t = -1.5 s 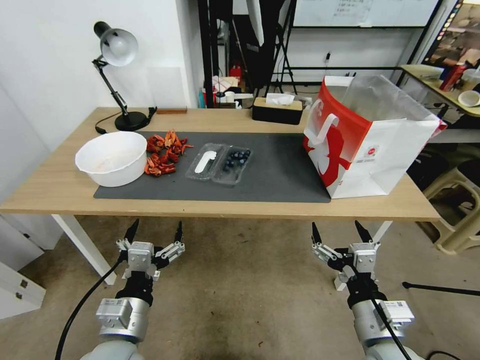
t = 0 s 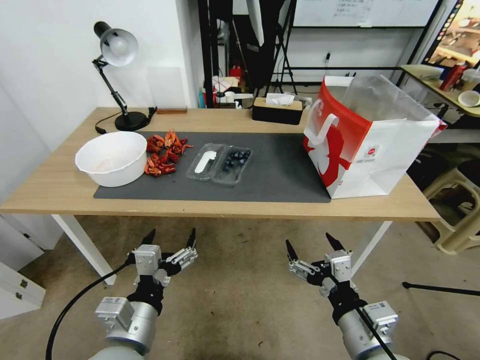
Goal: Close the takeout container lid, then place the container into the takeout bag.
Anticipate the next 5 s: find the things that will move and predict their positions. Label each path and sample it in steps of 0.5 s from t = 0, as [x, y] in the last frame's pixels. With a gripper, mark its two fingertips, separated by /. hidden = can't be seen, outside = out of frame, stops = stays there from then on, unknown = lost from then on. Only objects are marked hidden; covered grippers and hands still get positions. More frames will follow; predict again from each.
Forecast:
robot's left gripper: [157, 231]/[195, 230] [156, 230]/[194, 229] [158, 230]/[195, 230] [152, 231]/[189, 230] [150, 233]/[187, 232] [146, 236]/[183, 234] [145, 237]/[182, 235] [144, 237]/[181, 234] stops
robot's right gripper: [326, 235]/[287, 242] [327, 234]/[289, 240] [327, 224]/[290, 231] [310, 192]/[278, 200] [285, 171]/[256, 176] [265, 161]/[236, 164] [255, 166]/[227, 171] [253, 168]/[225, 172] [255, 170]/[227, 173] [257, 173]/[230, 175] [263, 174]/[236, 176]

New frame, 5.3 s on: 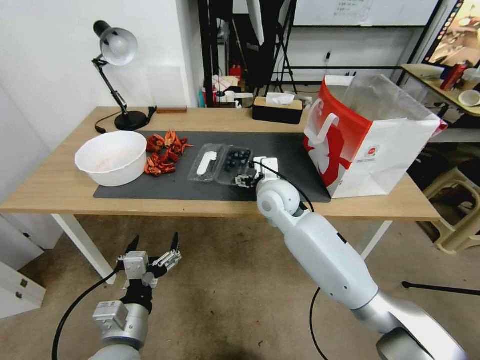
robot's left gripper: [140, 237]/[177, 234] [140, 237]/[177, 233] [140, 237]/[177, 233] [140, 235]/[177, 231] [142, 233]/[180, 230] [146, 233]/[183, 230] [150, 233]/[187, 230] [160, 221]/[191, 215] [191, 199]/[208, 180] [207, 193]/[222, 170] [218, 192]/[233, 169]
robot's right gripper: [268, 173]/[240, 175] [276, 172]/[248, 175] [280, 173]/[252, 176] [278, 158]/[249, 162] [302, 162]/[269, 170] [329, 207]/[293, 213] [331, 234]/[293, 239] [320, 225]/[285, 231] [318, 225]/[282, 232] [317, 230]/[280, 237] [317, 233]/[280, 240]

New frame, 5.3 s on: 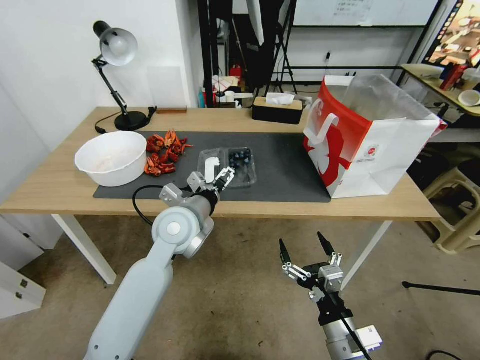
clear plastic blueberry container: [227, 168] [227, 168] [227, 168] [226, 166] [231, 163] [237, 163] stops
robot's left gripper: [221, 191]/[236, 168] [219, 192]/[234, 169] [219, 190]/[233, 167] [215, 183]/[227, 161] [217, 173]/[231, 153] [222, 163]/[234, 142] [235, 167]/[247, 146] [247, 168]/[256, 153] [251, 172]/[252, 170] [248, 176]/[248, 176] [244, 176]/[244, 175]
robot's right gripper: [318, 233]/[281, 241] [317, 235]/[280, 243] [317, 236]/[281, 243] [316, 237]/[280, 244] [315, 238]/[279, 246] [315, 238]/[278, 246] [315, 239]/[278, 247] [316, 240]/[279, 248] [315, 237]/[279, 245] [329, 192]/[303, 188] [303, 159]/[289, 142]

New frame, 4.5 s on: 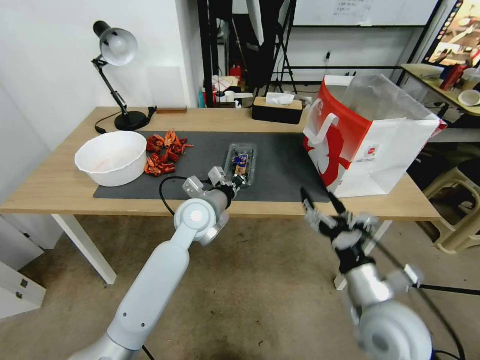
clear plastic blueberry container: [240, 164] [240, 164] [239, 164] [239, 164] [239, 164] [237, 164] [239, 162] [245, 160] [253, 159] [253, 159] [248, 146]
robot's left gripper: [248, 176]/[248, 176] [244, 176]/[244, 175] [244, 175]/[244, 175] [242, 175]/[242, 175] [242, 175]/[242, 175] [241, 174]/[241, 174] [235, 170]/[235, 170] [200, 185]/[202, 184] [168, 192]/[188, 189] [150, 215]/[183, 212] [148, 221]/[181, 218]
robot's right gripper: [329, 192]/[303, 188] [303, 159]/[289, 142] [278, 159]/[259, 143] [264, 168]/[242, 155] [253, 169]/[236, 160] [245, 170]/[241, 168] [247, 165]/[247, 165] [251, 163]/[251, 162] [260, 163]/[260, 163] [261, 162]/[261, 162] [257, 147]/[257, 147]

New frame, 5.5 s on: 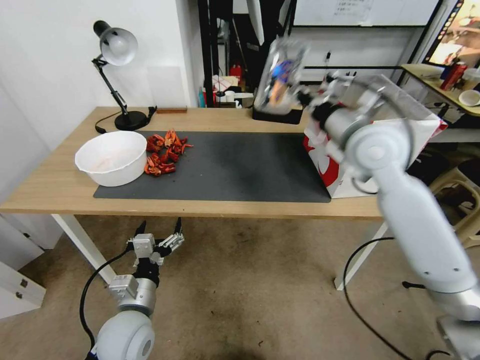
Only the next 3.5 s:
clear plastic blueberry container: [279, 76] [371, 36] [390, 63] [381, 84] hidden hidden hidden hidden
robot's left gripper: [147, 222]/[181, 218] [151, 223]/[183, 219] [154, 223]/[187, 220] [155, 223]/[188, 220] [155, 223]/[188, 219] [153, 224]/[186, 220] [155, 225]/[188, 222] [160, 224]/[193, 223]
robot's right gripper: [282, 93]/[282, 93] [390, 42]/[390, 42] [405, 67]/[405, 67] [399, 87]/[396, 84] [405, 83]/[387, 67] [387, 94]/[349, 96] [385, 155]/[343, 160] [381, 210]/[343, 210]

